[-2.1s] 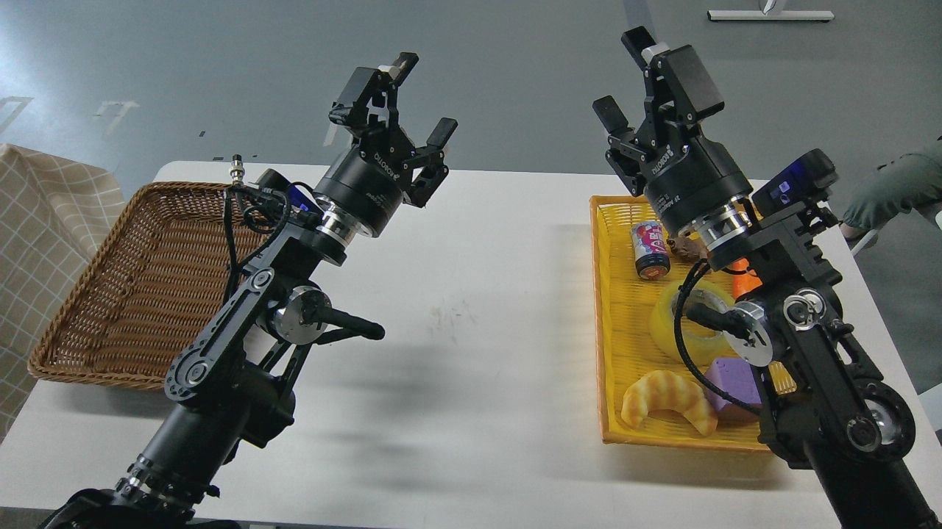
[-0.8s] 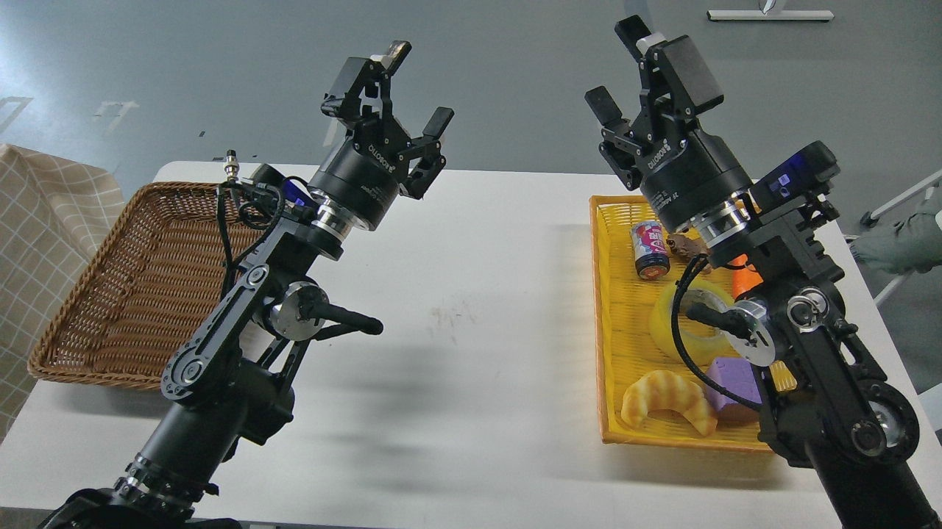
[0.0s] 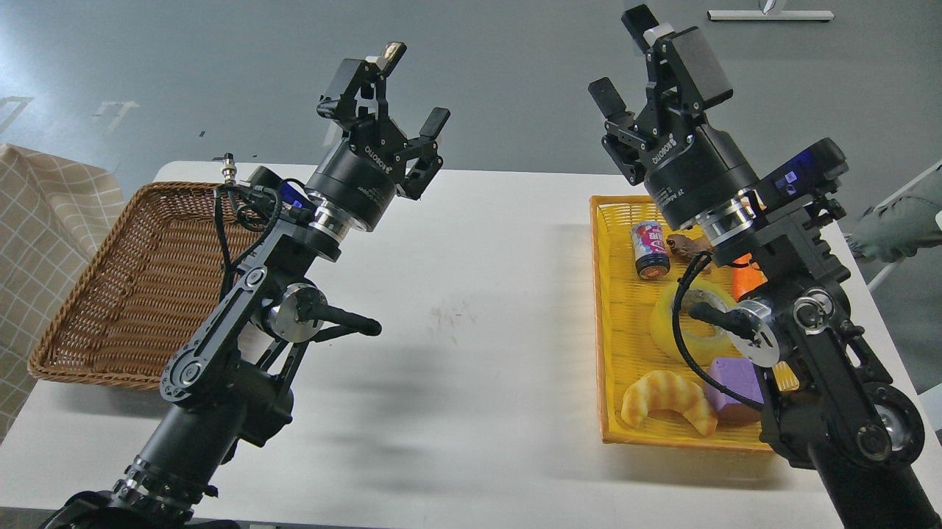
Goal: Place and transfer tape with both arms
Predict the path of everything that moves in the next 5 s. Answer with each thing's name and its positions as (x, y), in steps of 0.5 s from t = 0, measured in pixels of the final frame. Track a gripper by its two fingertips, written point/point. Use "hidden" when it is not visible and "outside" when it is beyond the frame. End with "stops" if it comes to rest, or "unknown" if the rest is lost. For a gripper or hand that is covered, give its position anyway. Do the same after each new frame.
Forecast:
robot's left gripper: (397, 46)/(440, 106) (397, 44)/(440, 105) (398, 45)/(441, 105) (398, 41)/(442, 102) (397, 55)/(439, 114) (396, 54)/(439, 113) (396, 56)/(439, 116) (396, 57)/(439, 116) (394, 59)/(438, 118) stops
robot's right gripper: (634, 10)/(598, 77) outside/(612, 64) (651, 2)/(604, 71) (655, 4)/(620, 70) (700, 141)/(743, 153) (733, 200)/(787, 194) (775, 216)/(832, 218) (728, 264)/(786, 261) (707, 285)/(764, 288) (693, 296)/(741, 298) (706, 307)/(735, 308)

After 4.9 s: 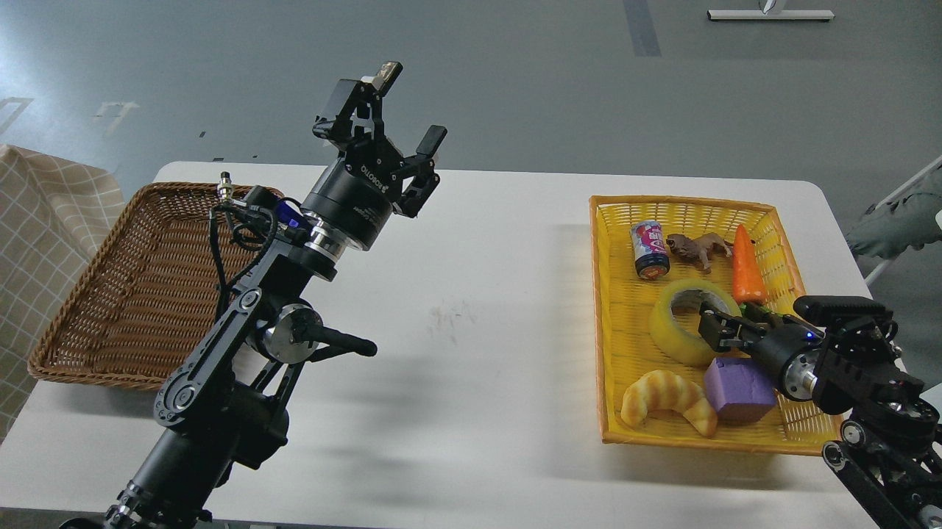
yellow tape roll: (696, 320) (696, 320) (693, 307) (682, 236) (527, 192) (453, 284) (455, 313) (462, 318) (468, 327) (474, 320) (469, 316)
robot's right gripper: (705, 307)/(736, 308) (707, 311)/(722, 312) (715, 300)/(724, 300) (702, 215)/(709, 214) (547, 178)/(554, 177) (459, 276)/(463, 275) (478, 299)/(482, 298) (482, 305)/(485, 303) (485, 315)/(492, 312) (474, 296)/(510, 288) (465, 233)/(520, 227)

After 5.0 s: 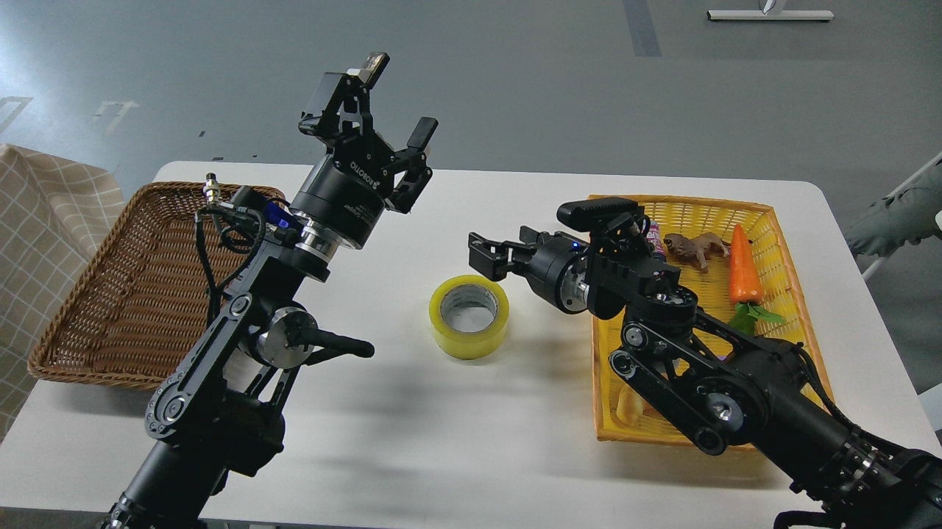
robot's left gripper: (379, 56)/(426, 115) (349, 45)/(401, 103) (305, 24)/(367, 80) (331, 31)/(388, 88) (375, 38)/(412, 91) (520, 211)/(478, 201) (478, 282)/(438, 253) (472, 298)/(433, 267) (469, 299)/(436, 273) (465, 299)/(447, 282) (453, 291)/(444, 283)
robot's right gripper: (466, 239)/(521, 233) (502, 106)/(555, 124) outside/(600, 56) outside/(595, 31) outside/(589, 27) outside/(629, 8) outside outside outside outside outside

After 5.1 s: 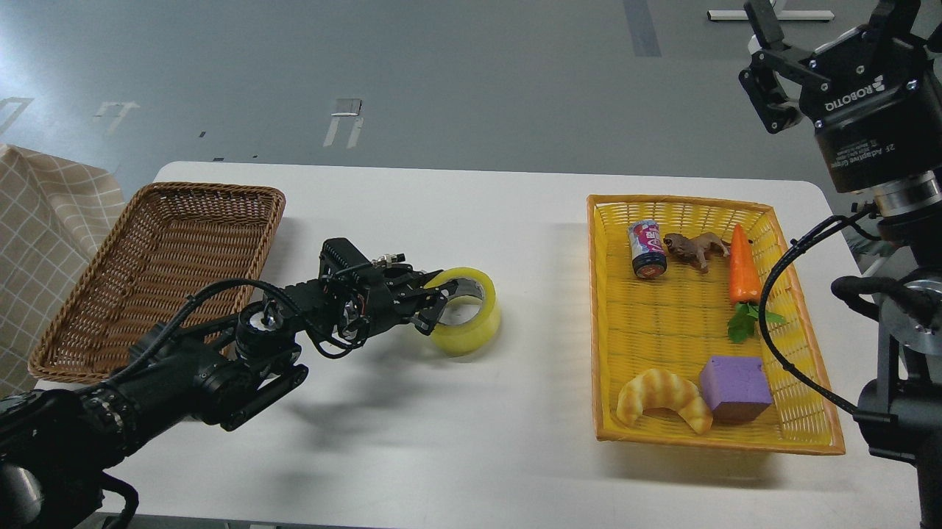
yellow tape roll: (461, 310) (460, 288) (445, 252) (371, 204) (254, 153) (191, 183) (171, 237) (186, 250) (211, 244) (222, 242) (222, 242)
robot's left gripper: (452, 289)/(444, 282) (457, 271)/(451, 267) (444, 227)/(439, 222) (357, 178)/(351, 173) (232, 124)/(224, 119) (143, 154)/(134, 151) (145, 219)/(134, 215) (168, 235)/(152, 230) (195, 240)/(146, 227) (192, 219)/(142, 214) (193, 136)/(155, 154)
robot's right gripper: outside outside/(758, 2) outside/(755, 5) outside/(755, 11) outside/(751, 15) outside/(735, 22) outside/(732, 31) outside/(732, 36) stops

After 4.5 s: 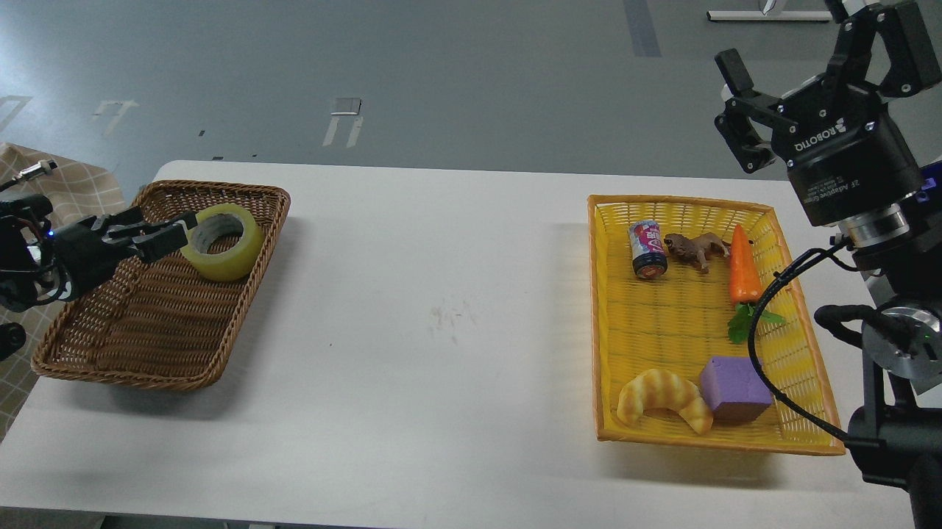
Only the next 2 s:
robot's left gripper: (190, 214)/(141, 211) (199, 122)/(166, 144) (310, 40)/(305, 85) outside outside
robot's right gripper: outside/(731, 46) outside/(733, 41) outside/(722, 49) outside/(716, 22) outside

